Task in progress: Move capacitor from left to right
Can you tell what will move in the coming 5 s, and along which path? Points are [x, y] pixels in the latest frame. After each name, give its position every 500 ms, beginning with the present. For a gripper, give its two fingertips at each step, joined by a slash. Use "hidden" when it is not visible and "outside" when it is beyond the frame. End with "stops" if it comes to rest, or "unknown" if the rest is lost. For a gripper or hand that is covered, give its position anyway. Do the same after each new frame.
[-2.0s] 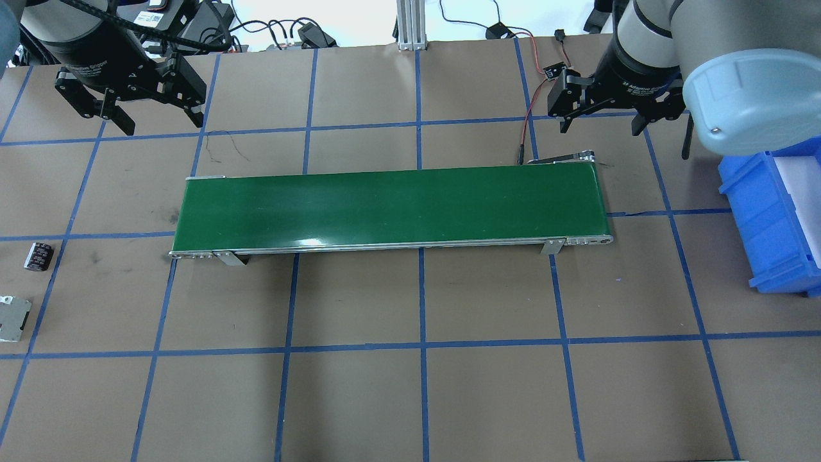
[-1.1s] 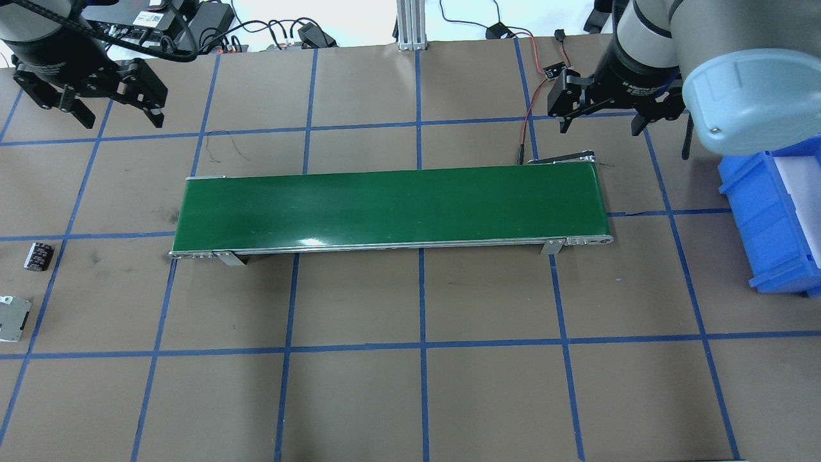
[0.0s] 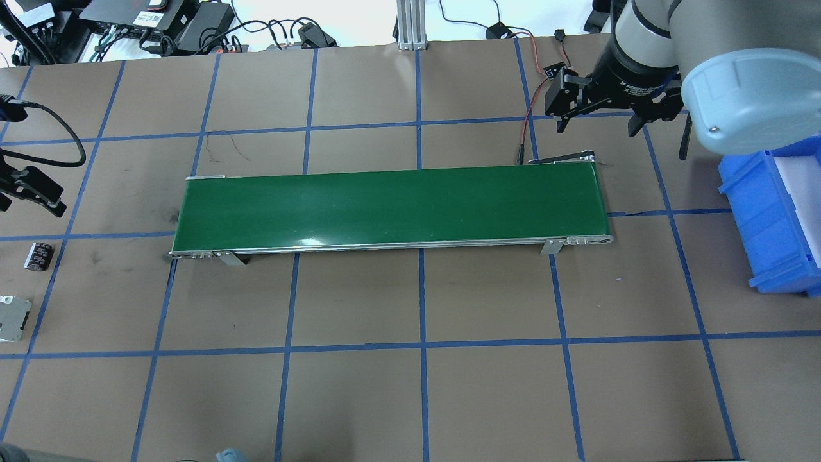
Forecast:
black cylindrical capacitor: [39, 257] [39, 257] [39, 257] [39, 257] [39, 257] [39, 257] [39, 257] [39, 257] [29, 242] [17, 224] [55, 211]
robot's left gripper: [8, 207]/[59, 212] outside/[38, 237] outside/[37, 245] [0, 241]/[44, 248] [11, 240]/[49, 246] [16, 247]/[53, 250] [24, 255]/[57, 258] [24, 259]/[54, 261] [22, 267]/[37, 268] outside/[15, 250] [36, 195]/[57, 196]

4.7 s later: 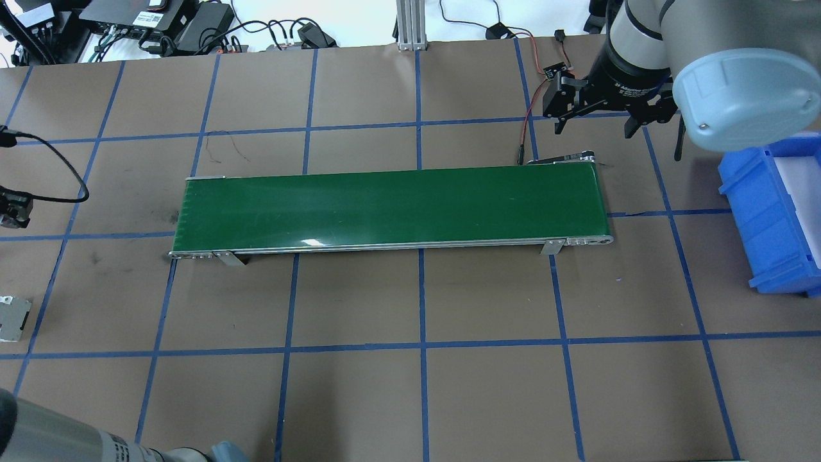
black cylindrical capacitor: [12, 216] [90, 206] [168, 197] [212, 194] [222, 197] [218, 206] [228, 210] [243, 208] [263, 206] [281, 206] [298, 205]
robot's left gripper: [4, 220]/[24, 222] [83, 179]/[104, 180] [179, 194]/[197, 190] [216, 205]/[233, 200] [214, 203]/[231, 201] [213, 213]/[230, 212] [220, 219]/[236, 218] [213, 223]/[248, 221] [179, 177]/[231, 174] [154, 148]/[209, 145] [141, 134]/[200, 132]
robot's right gripper: [560, 127]/[625, 132] [561, 127]/[626, 131] [562, 127]/[627, 132] [563, 127]/[627, 132] [563, 127]/[627, 132] [564, 126]/[628, 132] [564, 126]/[629, 132] [564, 126]/[629, 132] [562, 128]/[626, 134] [556, 137]/[618, 143] [540, 152]/[597, 159]

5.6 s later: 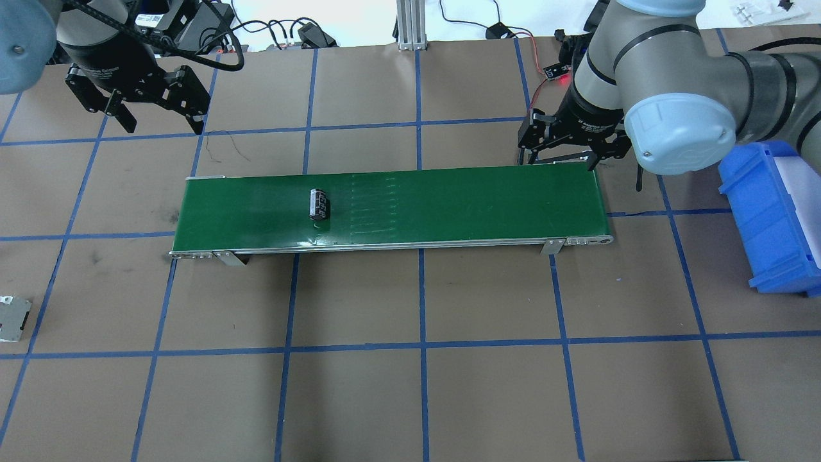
black cylindrical capacitor: [318, 204] [337, 204] [355, 203] [372, 202] [391, 201] [411, 201] [431, 200] [451, 199] [473, 199] [486, 198] [500, 198]
robot's left gripper: [136, 128]/[199, 130] [164, 130]/[227, 140] [217, 149]/[276, 150] [225, 169]/[285, 165] [198, 168]/[261, 168] [191, 167]/[255, 168] stops
robot's right gripper: [533, 159]/[587, 165] [517, 162]/[570, 169] [504, 168]/[555, 174] [493, 168]/[542, 174] [486, 170]/[533, 175] [468, 175]/[512, 181] [469, 182]/[513, 188] [475, 190]/[519, 194] [474, 193]/[517, 197] [475, 194]/[516, 198] [487, 199]/[505, 201]

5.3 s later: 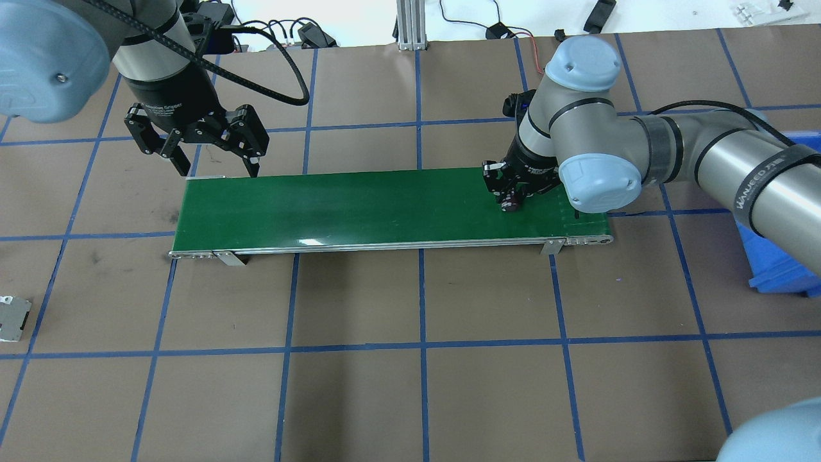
black cylindrical capacitor: [509, 198] [573, 165] [696, 146] hidden hidden hidden [815, 196] [804, 198] [793, 200] stops
robot's right gripper: [500, 198]/[518, 199] [559, 163]/[579, 163] [675, 143]/[698, 142] [794, 153]/outside outside outside [819, 203]/outside [804, 195]/outside [790, 184]/outside [812, 158]/outside outside

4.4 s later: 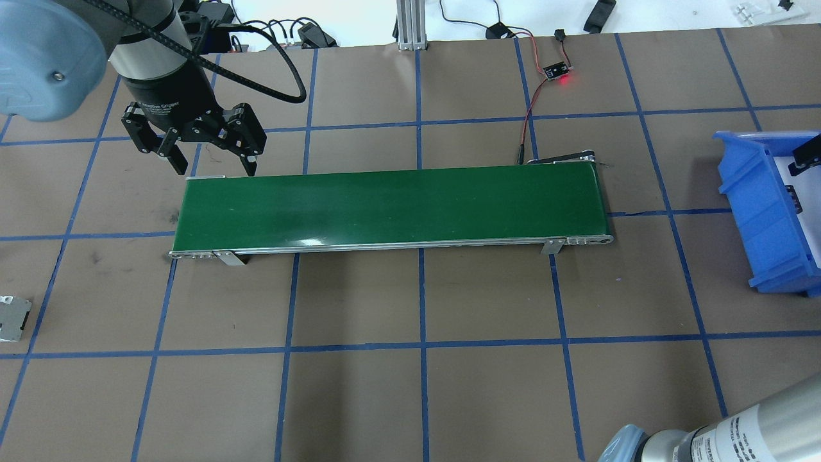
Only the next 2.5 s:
robot's right gripper: [798, 170]/outside outside [791, 82]/outside [661, 73]/[731, 76] [581, 92]/[648, 97] [568, 119]/[633, 123]

